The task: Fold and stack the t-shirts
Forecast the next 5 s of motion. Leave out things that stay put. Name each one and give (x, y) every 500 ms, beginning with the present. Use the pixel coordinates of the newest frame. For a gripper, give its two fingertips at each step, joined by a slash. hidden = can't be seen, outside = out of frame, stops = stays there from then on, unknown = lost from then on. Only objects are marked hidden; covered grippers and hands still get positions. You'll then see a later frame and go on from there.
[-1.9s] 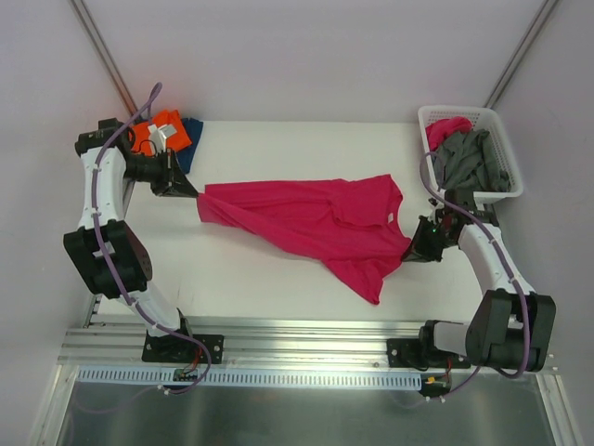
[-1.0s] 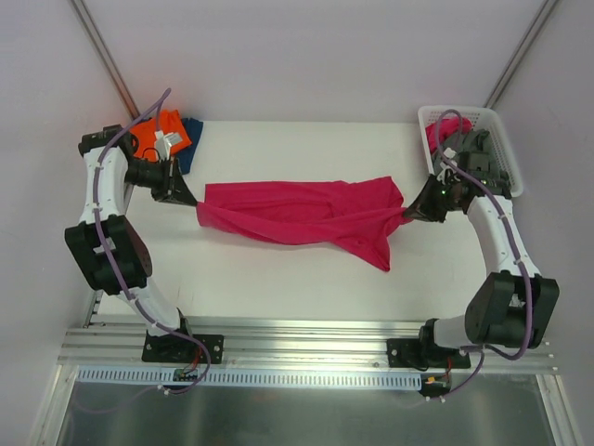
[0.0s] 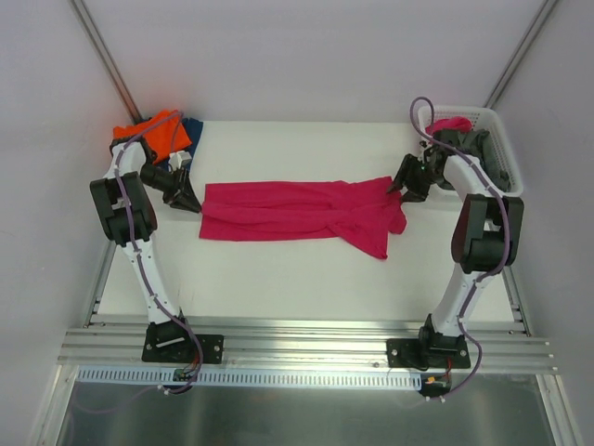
robot's right gripper: (388, 193)/(399, 200) (381, 205)/(391, 211) (357, 233)/(368, 237) (341, 227)/(352, 229) (347, 224)/(357, 226) (356, 228)/(356, 228) (355, 226)/(355, 226) (351, 215)/(358, 216) (350, 224)/(359, 226) (354, 221)/(354, 221) (356, 210)/(356, 210)

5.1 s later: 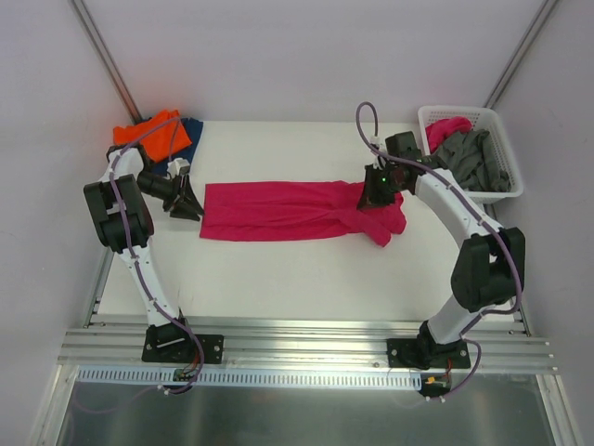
robot's left gripper: (200, 219)/(205, 214) (203, 224)/(207, 219) (210, 228)/(214, 223) (210, 224)/(214, 220) (206, 223)/(210, 219) (207, 223)/(209, 222) (209, 222)/(209, 222) (204, 212)/(205, 212) (204, 219)/(204, 218) stops
robot's right gripper: (358, 208)/(358, 208) (360, 213)/(360, 213) (355, 232)/(355, 232) (356, 231)/(356, 231) (354, 229)/(354, 229) (354, 229)/(354, 229) (356, 228)/(356, 228) (364, 231)/(364, 231) (374, 239)/(374, 239) (381, 241)/(381, 241) (395, 209)/(395, 209)

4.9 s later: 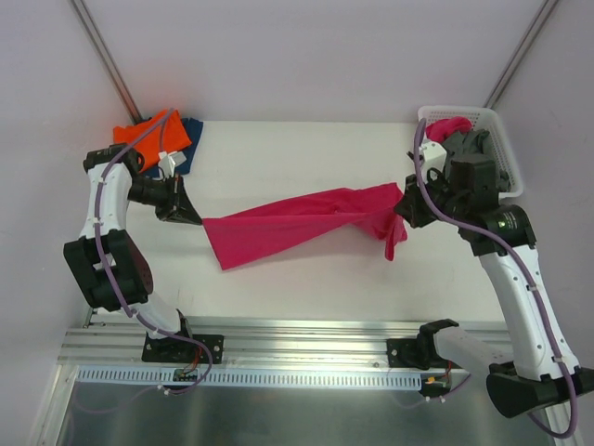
robot's left gripper: (201, 222)/(202, 221) (197, 209)/(198, 208) (199, 208)/(200, 208) (201, 214)/(201, 214) (201, 218)/(202, 218) (201, 226)/(218, 211) (211, 244)/(230, 229) (216, 251)/(234, 235) stops
robot's right gripper: (395, 208)/(395, 208) (388, 222)/(388, 222) (387, 220)/(387, 220) (378, 205)/(378, 205) (362, 186)/(362, 186) (355, 194)/(366, 189) (362, 222)/(376, 218) (358, 222)/(369, 220) (361, 227)/(368, 227) (369, 233)/(369, 233) (379, 201)/(379, 201)

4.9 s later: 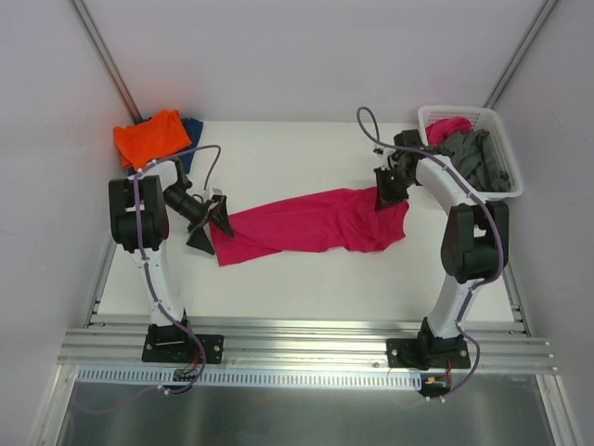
magenta t-shirt: (314, 224) (319, 219) (327, 215) (326, 215) (326, 216) (325, 216) (324, 216) stops
robot's left gripper: (215, 253)/(234, 237) (214, 253)/(233, 237) (212, 253)/(232, 239) (220, 253)/(240, 240) (236, 252)/(256, 240) (236, 253)/(248, 247) (229, 251)/(240, 246) (225, 251)/(247, 241) (234, 244)/(253, 232) (242, 242)/(242, 242) (210, 238)/(210, 237)
robot's right gripper: (377, 210)/(377, 210) (390, 187)/(390, 187) (401, 166)/(402, 166) (394, 197)/(409, 194) (402, 204)/(412, 202) (407, 222)/(407, 222) (404, 222)/(411, 222) (402, 221)/(409, 221) (392, 219)/(400, 219) (395, 219)/(395, 219) (409, 217)/(409, 217)

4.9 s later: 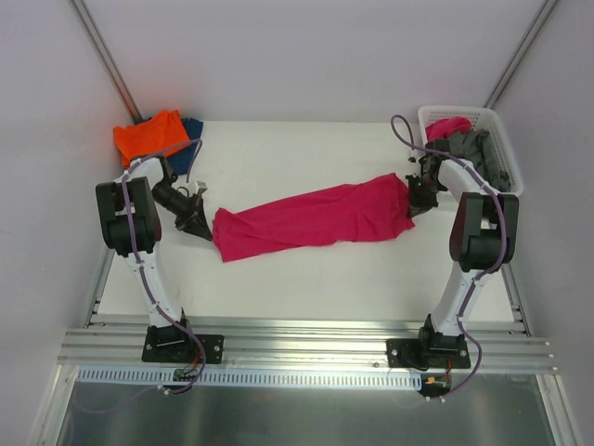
robot's left gripper: (212, 239)/(213, 239) (204, 224)/(204, 224) (203, 217)/(204, 217) (197, 221)/(218, 214) (188, 207)/(210, 203) (187, 196)/(210, 195) (198, 208)/(219, 207) (203, 200)/(218, 199) (206, 200)/(218, 200) (212, 203)/(221, 203) (206, 199)/(218, 200)
robot's right gripper: (409, 216)/(409, 216) (409, 223)/(409, 223) (396, 238)/(396, 238) (399, 234)/(414, 237) (394, 203)/(403, 204) (383, 191)/(389, 192) (380, 196)/(380, 196) (383, 199)/(383, 199) stops

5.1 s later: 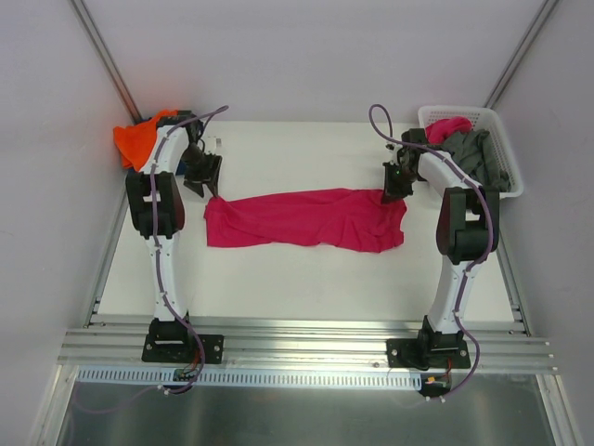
magenta t-shirt: (310, 219) (310, 219) (310, 219) (310, 219) (307, 190) (305, 160) (313, 183) (295, 224) stops
robot's left gripper: (205, 196)/(217, 197) (208, 197)/(218, 197) (213, 199)/(220, 199) (219, 204)/(220, 204) (211, 184)/(212, 184) (186, 133)/(187, 133) (191, 144)/(192, 144) (191, 189)/(217, 186) (203, 176)/(228, 176) (209, 172)/(234, 173) (204, 164)/(230, 166)
robot's right gripper: (383, 202)/(383, 202) (383, 202)/(383, 202) (383, 203)/(383, 203) (383, 204)/(383, 204) (389, 179)/(389, 179) (411, 147)/(411, 147) (407, 172)/(407, 172) (370, 235)/(388, 239) (371, 218)/(384, 222) (366, 229)/(366, 229) (366, 200)/(372, 200)

